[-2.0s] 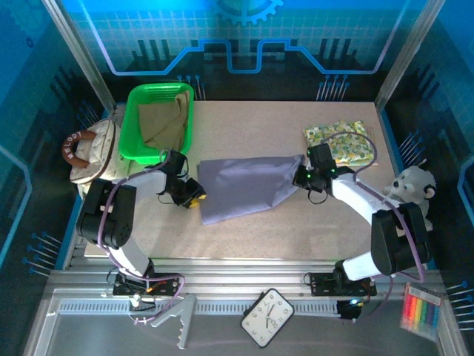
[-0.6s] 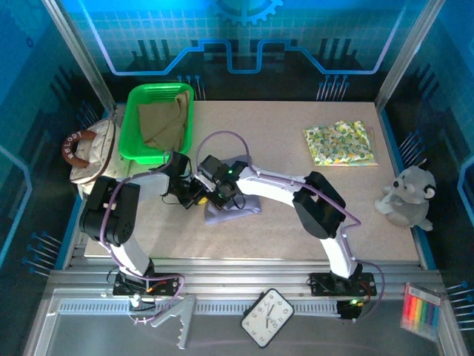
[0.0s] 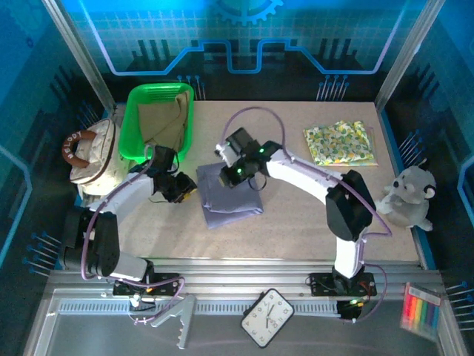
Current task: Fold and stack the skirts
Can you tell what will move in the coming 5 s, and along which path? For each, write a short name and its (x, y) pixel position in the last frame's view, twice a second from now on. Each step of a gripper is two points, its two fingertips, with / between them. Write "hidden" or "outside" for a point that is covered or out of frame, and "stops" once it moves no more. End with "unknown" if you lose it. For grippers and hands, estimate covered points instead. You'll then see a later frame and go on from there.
lavender skirt: (230, 193) (230, 191) (231, 189) (238, 188) (239, 188) (239, 188) (236, 186) stops
robot's left gripper: (190, 195)/(195, 191) (212, 201)/(216, 197) (219, 185)/(226, 181) (214, 166)/(233, 156) (201, 187)/(222, 174) (200, 186)/(220, 171) (196, 176)/(216, 162) (210, 176)/(224, 166) (209, 197)/(219, 190) stops
robot's right gripper: (223, 181)/(225, 180) (242, 178)/(242, 178) (250, 198)/(251, 198) (247, 176)/(258, 177) (252, 170)/(263, 167) (250, 171)/(256, 169) (244, 160)/(244, 160) (234, 162)/(234, 162) (231, 158)/(232, 158) (243, 162)/(259, 161) (243, 170)/(254, 172)

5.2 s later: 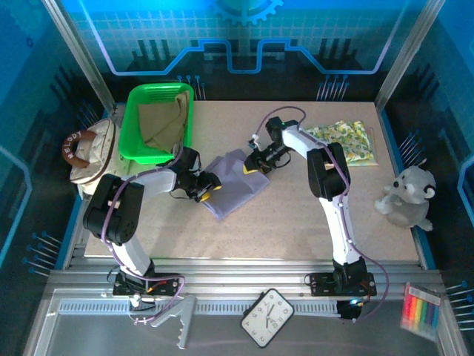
lavender skirt: (233, 185) (230, 186) (237, 179) (265, 161) (297, 140) (314, 129) (330, 137) (337, 142) stops
robot's left gripper: (209, 196)/(218, 188) (212, 189)/(223, 181) (220, 207)/(231, 199) (209, 196)/(226, 181) (203, 196)/(220, 179) (202, 199)/(220, 182) (202, 200)/(219, 183) (202, 200)/(219, 183) (192, 180)/(211, 164) (159, 143)/(179, 128) (162, 136)/(181, 127)
robot's right gripper: (244, 173)/(249, 175) (244, 177)/(245, 178) (249, 170)/(250, 170) (295, 138)/(296, 138) (313, 120)/(314, 119) (320, 114)/(321, 114) (346, 133)/(347, 132) (354, 143)/(355, 143) (360, 127)/(382, 133) (331, 148)/(341, 152) (330, 118)/(358, 124)

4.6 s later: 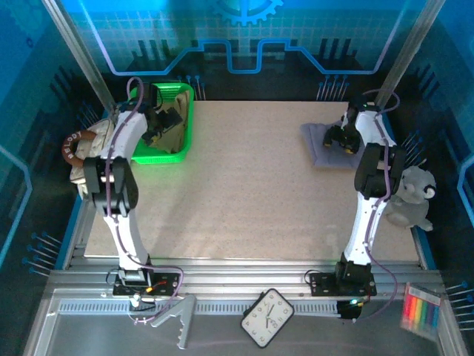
olive skirt: (164, 123) (164, 123) (164, 123) (162, 98) (209, 121) (245, 144) (244, 146) (243, 147) (267, 168) (279, 187) (279, 187)
robot's left gripper: (156, 138)/(176, 124) (164, 138)/(181, 131) (170, 133)/(170, 132) (156, 59)/(157, 59) (224, 90)/(224, 90) (250, 127)/(251, 127) (252, 125)/(252, 125) (251, 125)/(251, 125) (219, 99)/(239, 91) (221, 164)/(242, 159) (240, 185)/(254, 182)
robot's right gripper: (327, 145)/(343, 151) (327, 115)/(356, 120) (321, 119)/(348, 126) (315, 114)/(338, 123) (298, 120)/(318, 125) (254, 180)/(268, 163) (248, 170)/(260, 154) (251, 155)/(252, 153) (300, 123)/(301, 123) (300, 154)/(301, 154) (300, 159)/(301, 159)

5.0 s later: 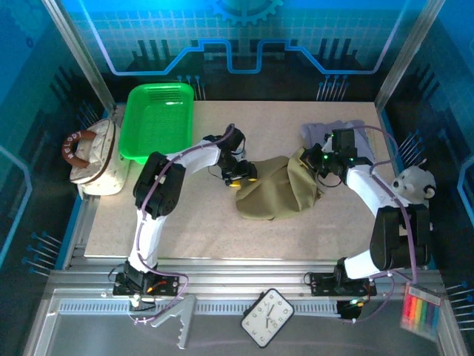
olive skirt: (279, 187) (264, 169) (254, 159) (252, 161) (250, 166) (252, 169) (252, 169) (252, 169) (252, 169) (255, 169) (256, 169)
robot's left gripper: (240, 185)/(254, 182) (234, 163)/(234, 163) (215, 125)/(216, 125) (192, 91)/(192, 91) (218, 124)/(234, 118) (211, 166)/(229, 157) (221, 207)/(232, 214) (223, 211)/(231, 221) (230, 215)/(230, 215) stops
robot's right gripper: (300, 159)/(301, 159) (304, 152)/(305, 152) (305, 146)/(305, 147) (311, 135)/(312, 135) (304, 165)/(305, 165) (305, 165)/(306, 165) (305, 166)/(305, 167) (305, 167)/(305, 167) (305, 167)/(306, 168) (304, 179)/(320, 197) (314, 181)/(320, 190)

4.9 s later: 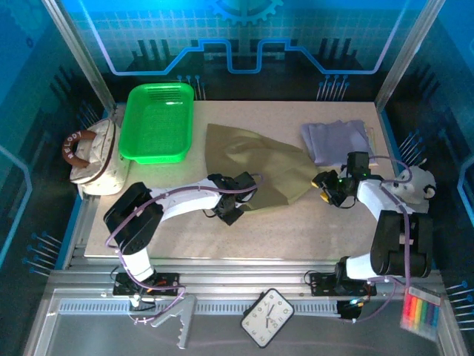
olive skirt: (256, 169) (257, 167) (258, 165) (273, 156) (261, 119) (261, 89) (247, 154) (247, 154) (247, 157) (247, 166) (247, 166)
robot's left gripper: (226, 215)/(226, 215) (226, 215)/(227, 215) (223, 207)/(223, 207) (198, 130)/(199, 130) (197, 59)/(198, 59) (192, 78)/(192, 78) (155, 163)/(183, 165) (204, 158)/(228, 149) (214, 197)/(233, 183) (198, 182)/(219, 169) (208, 167)/(229, 155)
robot's right gripper: (314, 184)/(321, 194) (315, 178)/(319, 183) (319, 175)/(319, 175) (343, 128)/(343, 129) (324, 81)/(325, 81) (310, 93)/(311, 93) (286, 177)/(301, 188) (272, 157)/(290, 170) (267, 169)/(285, 183) (270, 174)/(289, 187) (270, 174)/(289, 187)

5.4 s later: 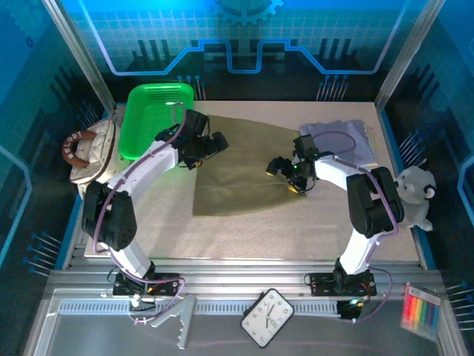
olive skirt: (247, 166) (241, 167) (237, 168) stops
robot's left gripper: (201, 161)/(222, 148) (205, 201)/(225, 185) (191, 202)/(210, 186) (169, 225)/(177, 211) (175, 213)/(181, 203) (176, 213)/(177, 212) (178, 210)/(178, 210) (179, 210)/(179, 210) (179, 210)/(179, 210) (179, 210)/(179, 210) (177, 201)/(177, 201)
robot's right gripper: (270, 173)/(288, 187) (270, 178)/(289, 192) (254, 185)/(272, 200) (260, 181)/(278, 197) (260, 181)/(278, 197) (267, 175)/(285, 192) (285, 199)/(296, 210) (284, 204)/(291, 213) (284, 205)/(290, 212) (282, 202)/(288, 210) (286, 199)/(286, 200)

